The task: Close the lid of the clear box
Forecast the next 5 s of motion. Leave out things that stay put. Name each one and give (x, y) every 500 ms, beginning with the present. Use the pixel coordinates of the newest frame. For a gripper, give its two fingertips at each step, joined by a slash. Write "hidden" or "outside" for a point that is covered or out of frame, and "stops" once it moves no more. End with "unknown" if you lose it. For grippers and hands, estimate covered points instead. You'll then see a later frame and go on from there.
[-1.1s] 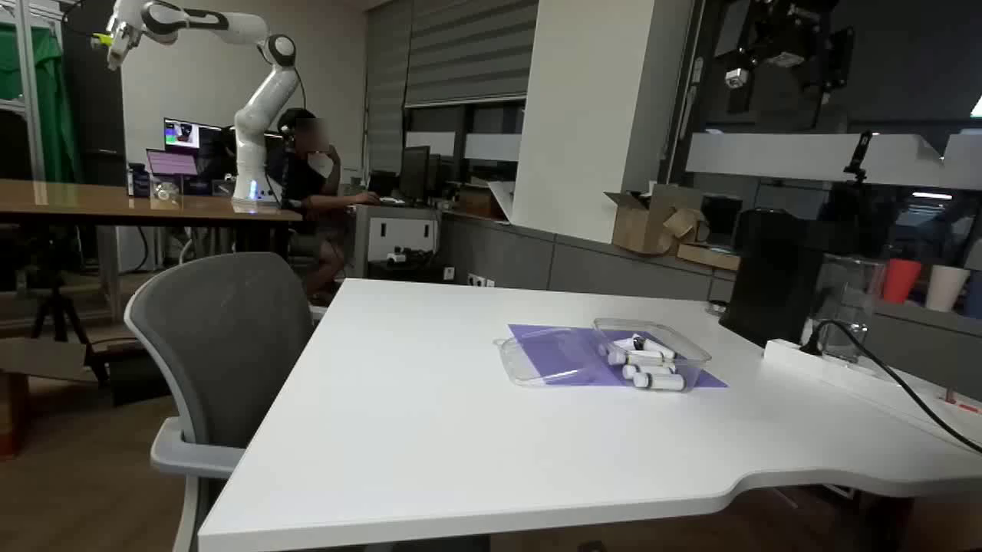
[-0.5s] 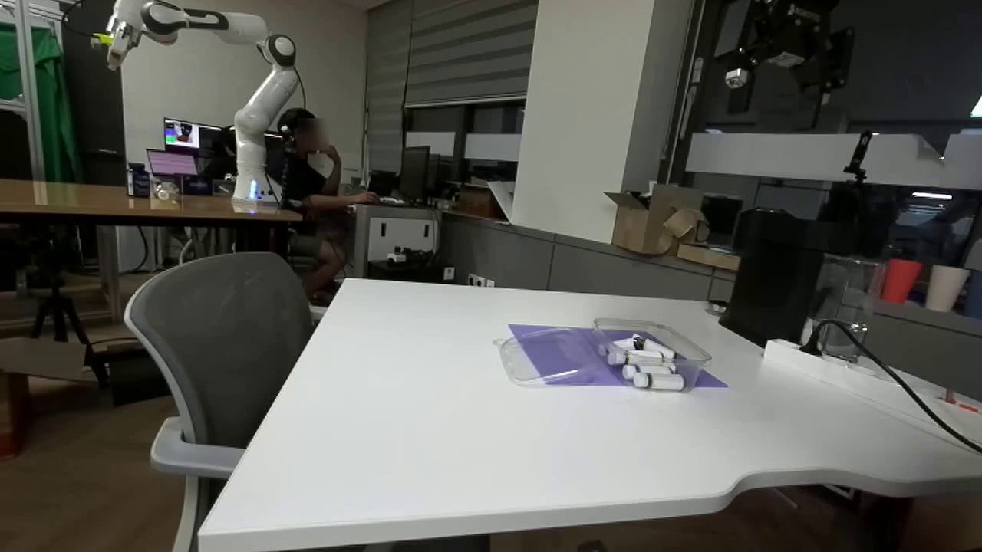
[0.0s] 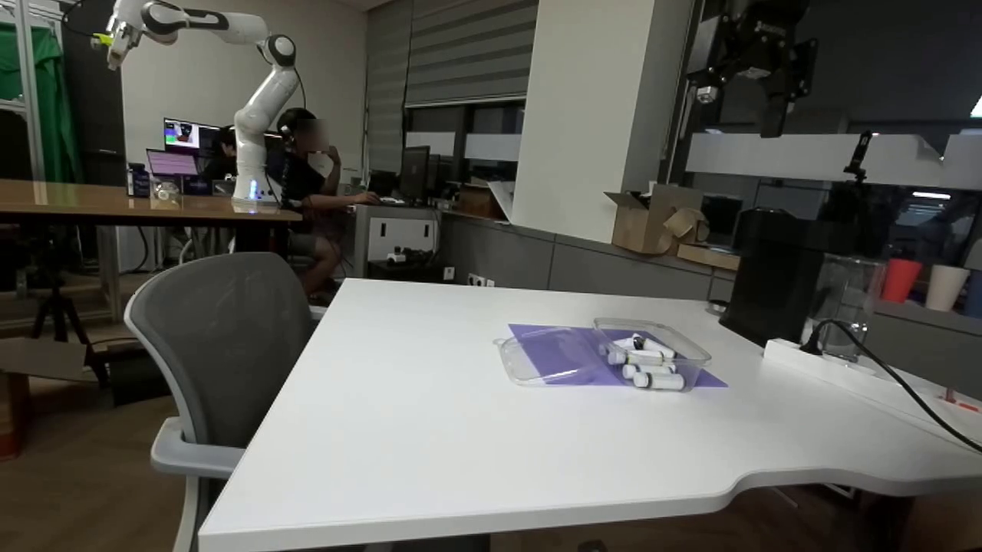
gripper: (767, 135)/(711, 126) (669, 202)/(636, 223) (658, 214)/(633, 240) (659, 213)/(633, 239) (630, 215)/(621, 250) (587, 253)/(606, 297) (557, 302)/(582, 348) (553, 339)/(577, 387) (539, 345)/(556, 397) (531, 335)/(541, 388) (537, 322)/(545, 374)

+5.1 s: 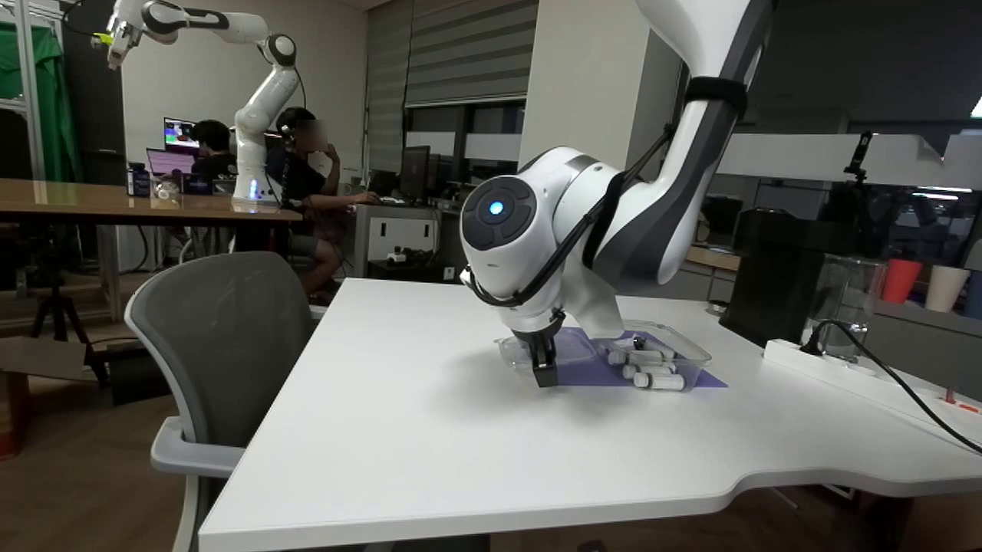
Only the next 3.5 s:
clear plastic hinged lid: (554, 350) (557, 338) (570, 319) (588, 306) (606, 298) (621, 307) (636, 323) (649, 337)
gripper: (540, 321)/(547, 373) (543, 302)/(541, 352) (555, 262)/(545, 311) (571, 213)/(560, 261) (612, 194)/(599, 242) (699, 222)/(682, 267) (765, 227)/(738, 269) (758, 202)/(722, 229)

